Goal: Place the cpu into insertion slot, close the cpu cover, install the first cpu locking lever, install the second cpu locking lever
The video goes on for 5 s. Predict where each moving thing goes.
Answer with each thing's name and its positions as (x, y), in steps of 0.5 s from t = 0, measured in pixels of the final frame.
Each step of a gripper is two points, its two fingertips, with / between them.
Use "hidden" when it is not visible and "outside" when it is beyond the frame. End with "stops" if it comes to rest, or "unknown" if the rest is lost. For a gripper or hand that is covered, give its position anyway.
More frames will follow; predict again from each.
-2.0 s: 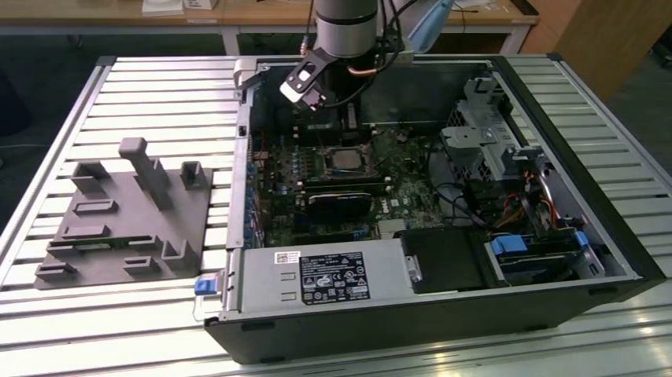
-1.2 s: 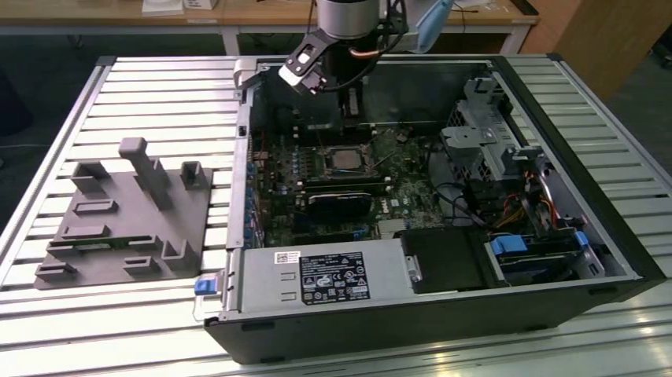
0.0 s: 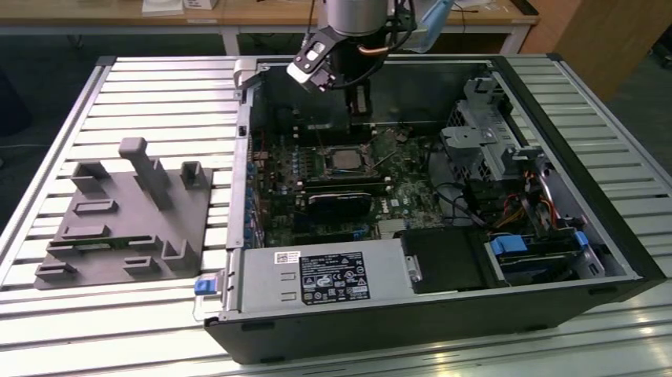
gripper: (356, 138)/(356, 138) (366, 137)/(366, 137) (378, 137)/(377, 136) (388, 136)/(388, 136) (398, 135)/(398, 135) (403, 136)/(403, 136) (405, 139)/(405, 139) (405, 143)/(405, 143) (404, 145)/(404, 145) (401, 145)/(401, 145) (396, 146)/(396, 146)

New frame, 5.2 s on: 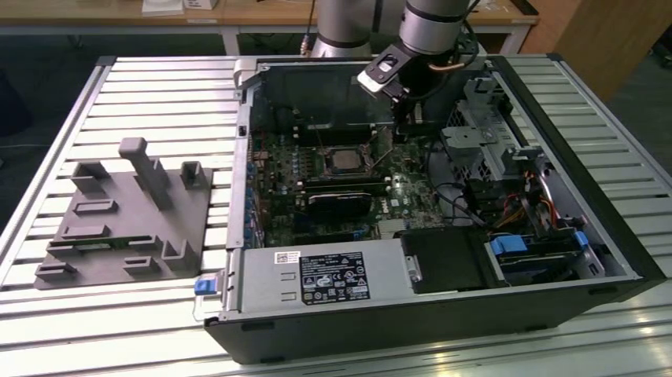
metal cpu locking lever: (382, 157) (379, 155) (374, 153) (368, 152) (364, 153) (359, 154) (355, 158) (353, 161) stops
gripper: (395, 146)/(395, 146) (394, 146)/(394, 146) (384, 146)/(384, 145) (372, 146)/(372, 145) (363, 146)/(363, 146) (357, 147)/(357, 147) (350, 151)/(350, 151) (345, 155)/(345, 155) (342, 159)/(342, 159) stops

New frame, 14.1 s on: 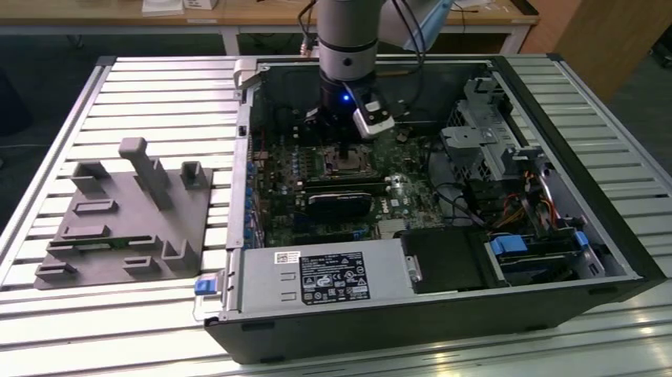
gripper: (345, 160)/(345, 160) (340, 160)/(339, 160) stops

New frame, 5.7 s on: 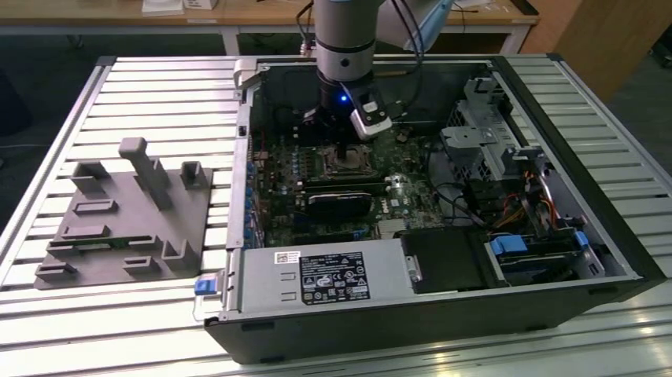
gripper: (342, 160)/(342, 160) (349, 160)/(349, 160) (350, 157)/(349, 157) (350, 152)/(350, 152) (350, 151)/(350, 151) (350, 151)/(350, 151) (350, 151)/(350, 151) (346, 151)/(346, 151) (339, 151)/(339, 151) (331, 152)/(331, 152) (322, 152)/(322, 152)

